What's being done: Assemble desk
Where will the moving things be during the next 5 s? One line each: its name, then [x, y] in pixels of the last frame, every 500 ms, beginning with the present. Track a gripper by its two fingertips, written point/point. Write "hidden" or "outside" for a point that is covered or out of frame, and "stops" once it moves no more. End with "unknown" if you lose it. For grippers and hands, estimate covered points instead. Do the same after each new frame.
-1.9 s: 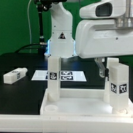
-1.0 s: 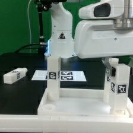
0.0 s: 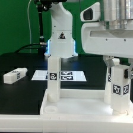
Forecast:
gripper: [115, 75]/[127, 77] [118, 74]/[127, 77] [111, 74]/outside [107, 75]/outside [110, 76]/outside [112, 77]/outside [117, 76]/[129, 75] [115, 76]/[129, 76] [115, 75]/[128, 77] [117, 75]/[127, 78] [113, 73]/[132, 79]

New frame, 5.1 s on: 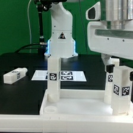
gripper: [113, 73]/[132, 79] [110, 74]/outside [109, 76]/outside [109, 77]/outside [117, 77]/[129, 76] [116, 77]/[129, 76] [115, 76]/[129, 78] [116, 76]/[127, 78] [119, 76]/[127, 79] [118, 75]/[129, 80] [113, 71]/outside

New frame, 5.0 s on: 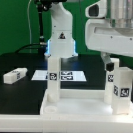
gripper: [113, 71]/outside [109, 73]/outside [108, 76]/outside [114, 77]/outside [119, 77]/[131, 76] [118, 77]/[131, 77] [117, 77]/[130, 79] [119, 76]/[128, 80] [119, 76]/[128, 80] [114, 73]/outside [110, 75]/outside

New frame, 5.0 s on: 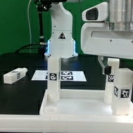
gripper: [110, 75]/outside [111, 76]/outside [112, 78]/outside [119, 78]/[132, 77] [119, 77]/[132, 77] [118, 77]/[132, 79] [119, 76]/[131, 79] [115, 75]/outside [111, 76]/outside [109, 79]/outside [109, 80]/outside

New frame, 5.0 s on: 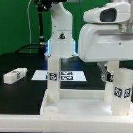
white desk leg: [122, 92] [122, 92] [121, 92] [120, 92] [116, 92] [107, 91] [112, 89] [111, 89] stops
white desk top with legs: [86, 104] [86, 104] [84, 104] [84, 104] [81, 103] [76, 100] [78, 102] [76, 101] stops
gripper: [109, 80]/outside [112, 81]/outside [118, 80]/[128, 78] [116, 79]/[128, 79] [111, 79]/[124, 80] [103, 78]/[115, 80] [97, 74]/[124, 80] [63, 52]/[90, 55] [64, 53]/[91, 55] [20, 57]/[44, 59] [22, 58]/[46, 60]

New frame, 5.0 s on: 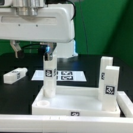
white desk leg: [15, 76] [15, 76] [15, 76] [15, 76] [15, 76] [15, 76] [15, 76] [15, 76] [15, 76] [15, 76] [17, 73]
gripper: [22, 58]/[46, 60] [1, 63]/[18, 66] [1, 65]/[17, 67] outside/[14, 70] [1, 69]/[17, 71] [0, 69]/[17, 71] outside/[14, 73] [1, 71]/[17, 73] [2, 74]/[17, 76] [6, 76]/[15, 77] [7, 74]/[15, 75]

